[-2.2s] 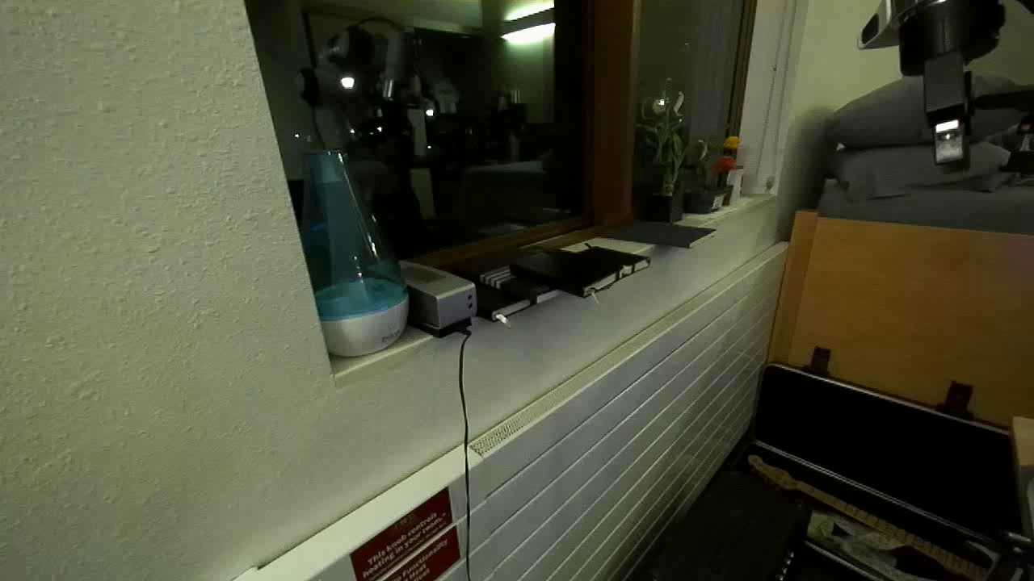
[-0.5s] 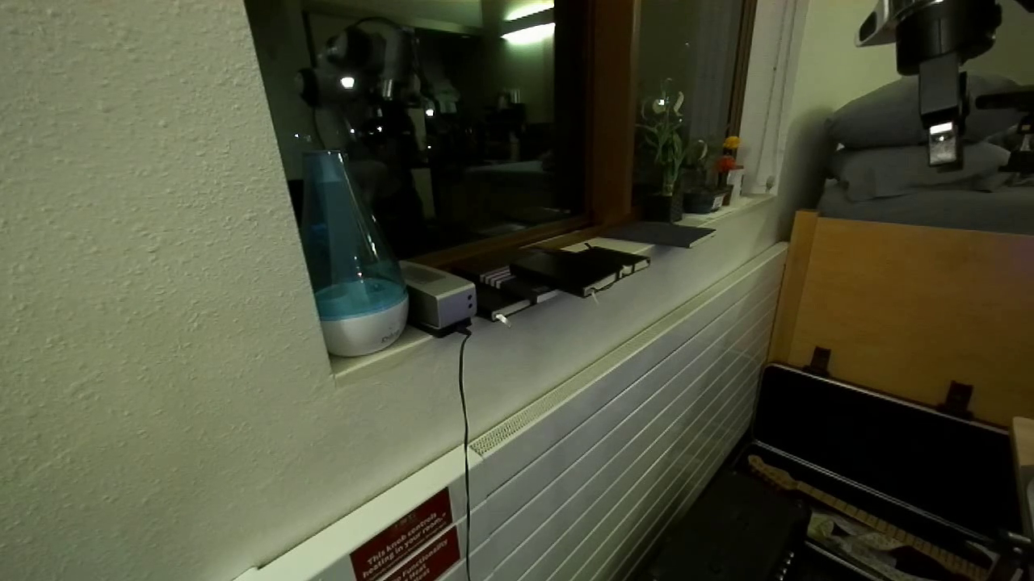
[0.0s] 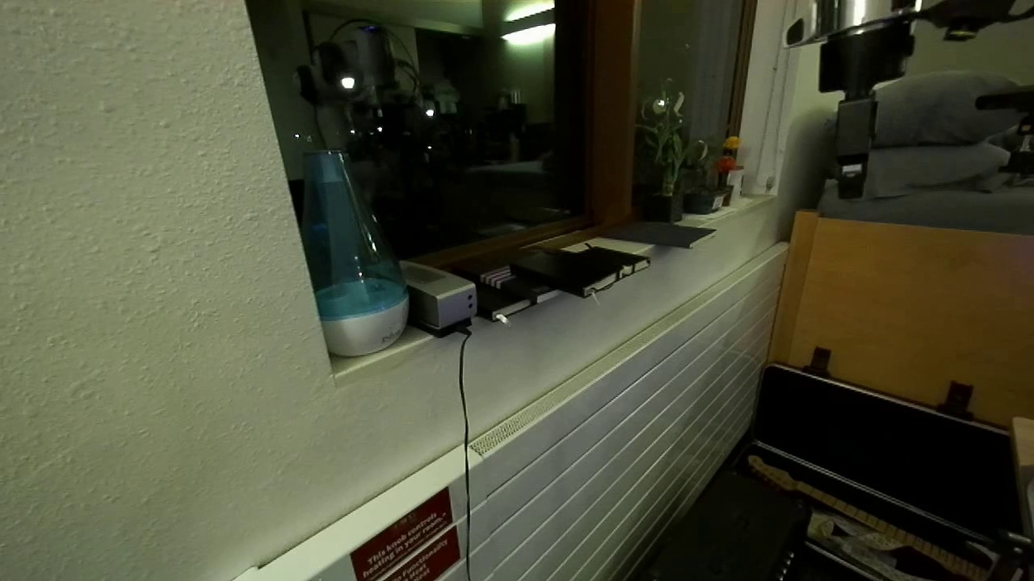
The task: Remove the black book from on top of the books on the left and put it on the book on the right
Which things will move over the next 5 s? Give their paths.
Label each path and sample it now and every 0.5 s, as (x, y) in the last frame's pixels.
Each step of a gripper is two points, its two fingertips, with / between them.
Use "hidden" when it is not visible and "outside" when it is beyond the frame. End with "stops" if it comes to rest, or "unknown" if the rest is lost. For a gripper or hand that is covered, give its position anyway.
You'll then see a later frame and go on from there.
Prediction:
gripper: (855, 181)/(849, 196) (749, 180)/(748, 212) (707, 173)/(711, 214) (698, 200)/(712, 246) (683, 203)/(703, 254) (671, 206)/(689, 261) (676, 211)/(691, 271) (672, 204)/(680, 267) (661, 205)/(664, 269) (642, 221)/(642, 283) (630, 230)/(625, 291)

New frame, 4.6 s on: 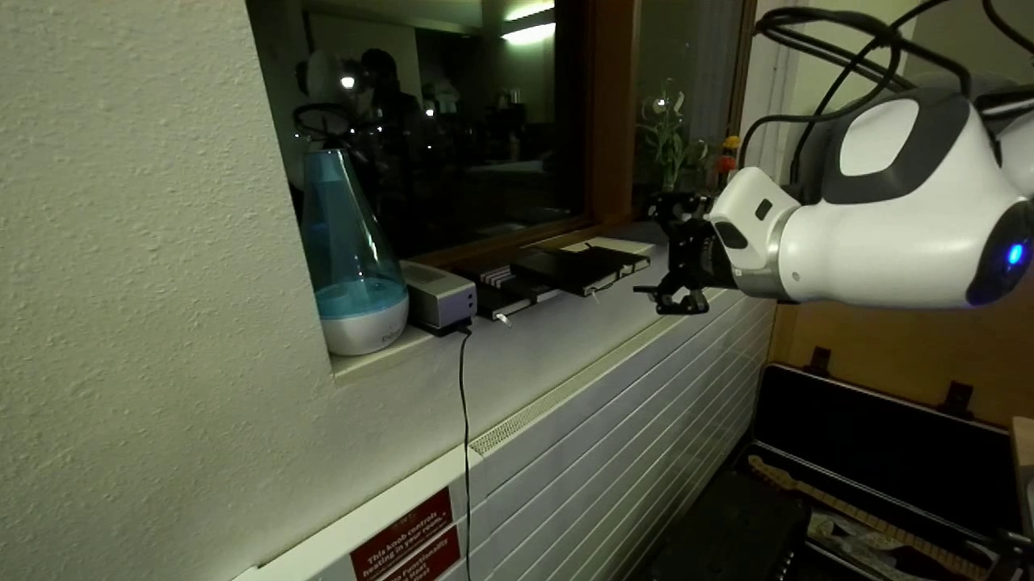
black notebook: (567, 268) (567, 268) (567, 268) (567, 268) (567, 268) (566, 266) (564, 258) (560, 241) (558, 216) (564, 198) (578, 184)
gripper: (638, 222)/(637, 284) (629, 233)/(623, 293) (626, 237)/(619, 296) (618, 230)/(609, 291) (610, 233)/(601, 294) (598, 250)/(594, 282) (594, 261)/(593, 272) (585, 237)/(583, 248) (575, 204)/(570, 214) (582, 183)/(575, 190) (594, 158)/(587, 161)

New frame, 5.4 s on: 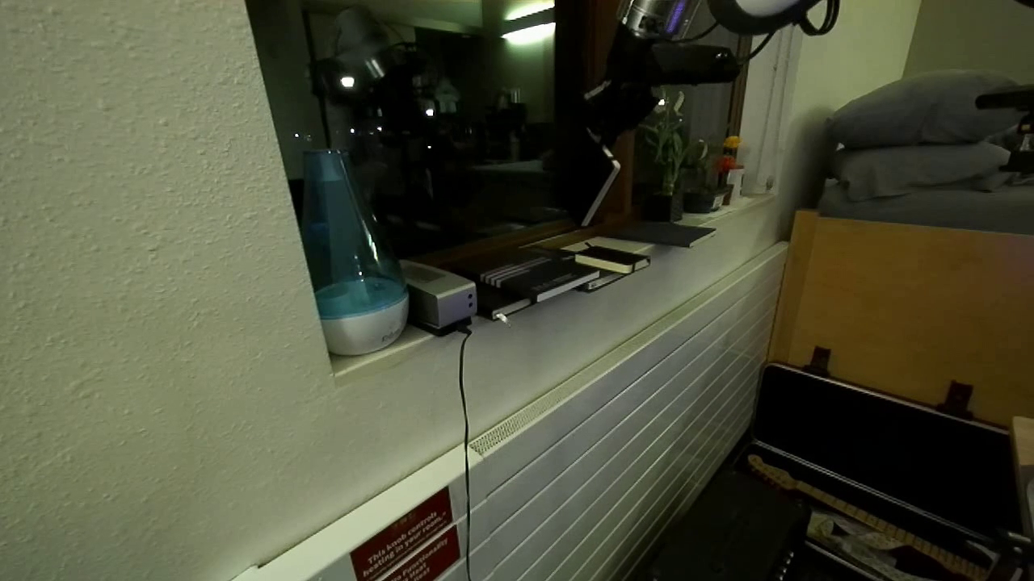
black notebook: (588, 181) (605, 182) (605, 173) (587, 160) (585, 164) (599, 185) (594, 197) (577, 195) (566, 191) (573, 184) (594, 179)
gripper: (603, 154)/(595, 154) (620, 157)/(612, 156) (623, 148)/(614, 147) (599, 132)/(591, 130) (600, 138)/(593, 135) (618, 164)/(611, 161) (616, 182)/(609, 178) (596, 175)/(589, 170) (584, 177)/(578, 171) (591, 167)/(585, 162) (613, 163)/(607, 158)

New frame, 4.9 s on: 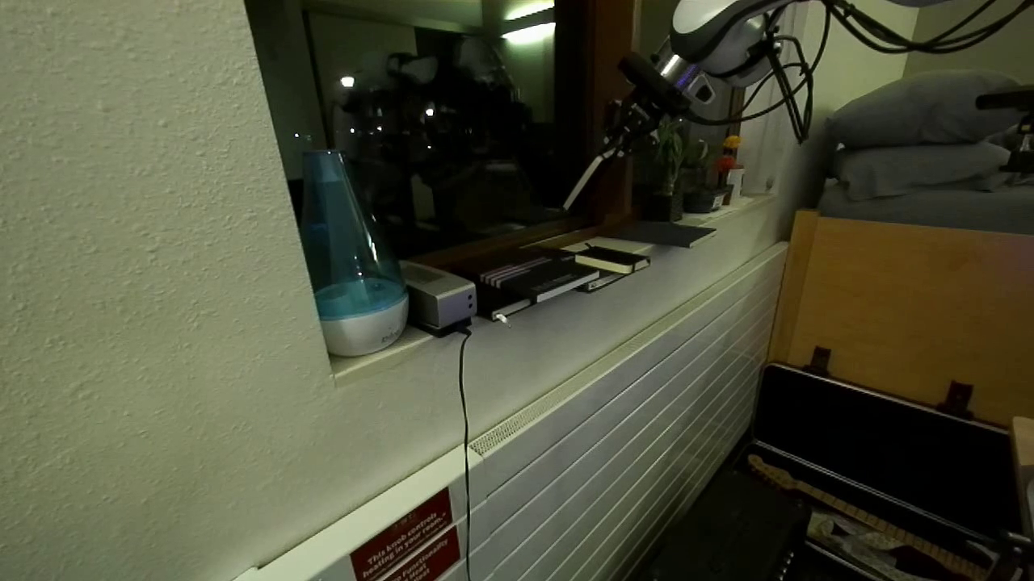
black notebook: (590, 179) (590, 183) (580, 190) (578, 192) (592, 209) (597, 217) stops
gripper: (608, 164)/(603, 158) (613, 164)/(607, 159) (586, 181)/(580, 175) (586, 181)/(580, 175) (604, 183)/(592, 172) (617, 180)/(590, 155) (616, 197)/(577, 172) (693, 192)/(646, 187) (736, 152)/(691, 165) (723, 135)/(688, 158) (711, 133)/(680, 158)

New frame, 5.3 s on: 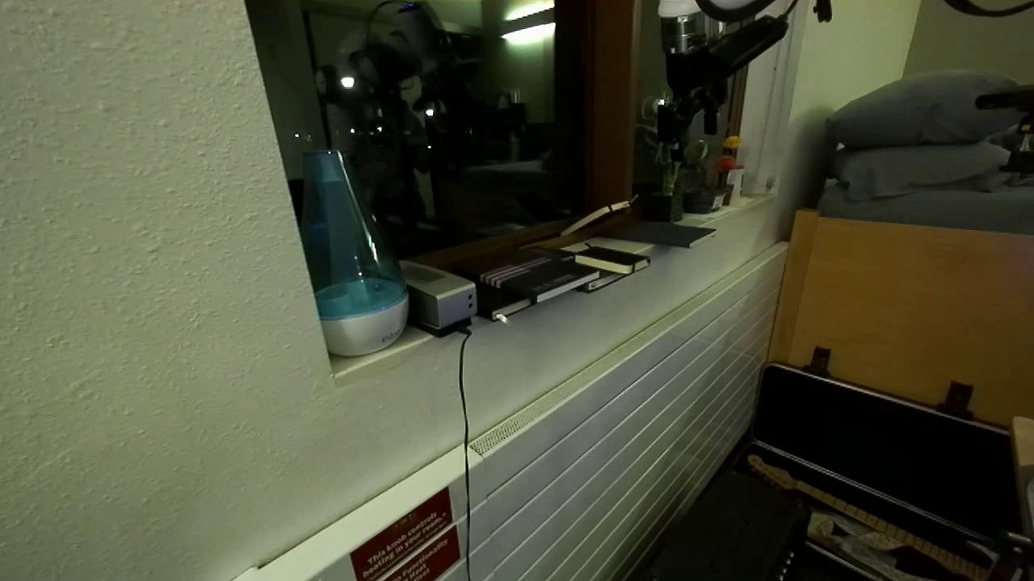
gripper: (710, 134)/(679, 159) (693, 127)/(672, 157) (667, 120)/(660, 155) (644, 128)/(648, 164) (648, 149)/(664, 181) (646, 147)/(672, 177) (633, 155)/(660, 183) (615, 176)/(639, 202) (602, 192)/(625, 216) (602, 205)/(615, 218) (605, 203)/(610, 209)

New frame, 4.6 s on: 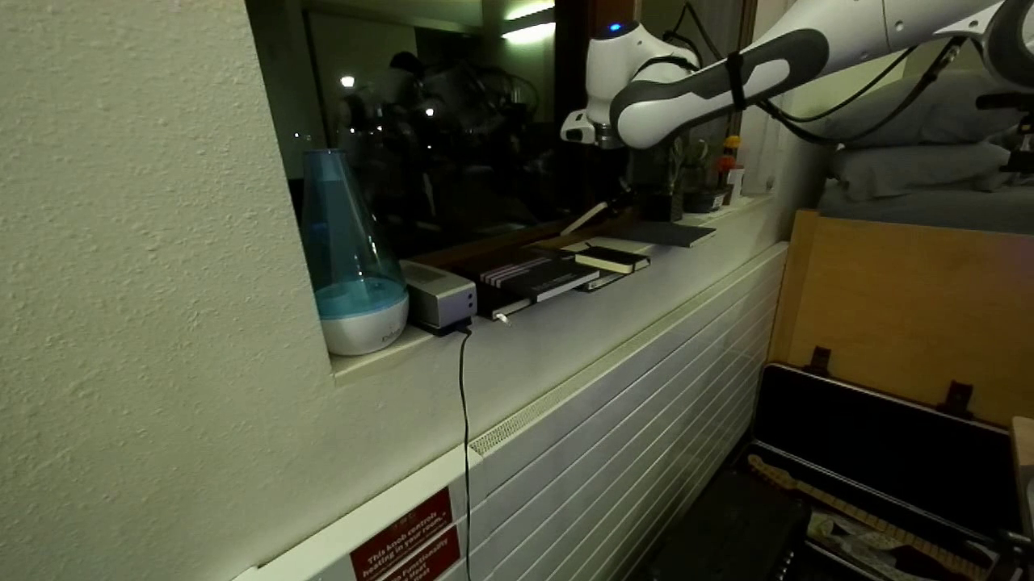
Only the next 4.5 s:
black notebook: (598, 216) (596, 211) (599, 210) (614, 203) (638, 206) (637, 213) (638, 218) (642, 220) (651, 218) (657, 221)
gripper: (603, 207)/(614, 218) (605, 202)/(610, 208) (609, 200)/(614, 205) (623, 192)/(628, 198) (652, 193)/(658, 199) (649, 204)/(653, 211) (648, 213)/(651, 221) (651, 220)/(653, 228) (670, 215)/(670, 222) (673, 215)/(674, 231)

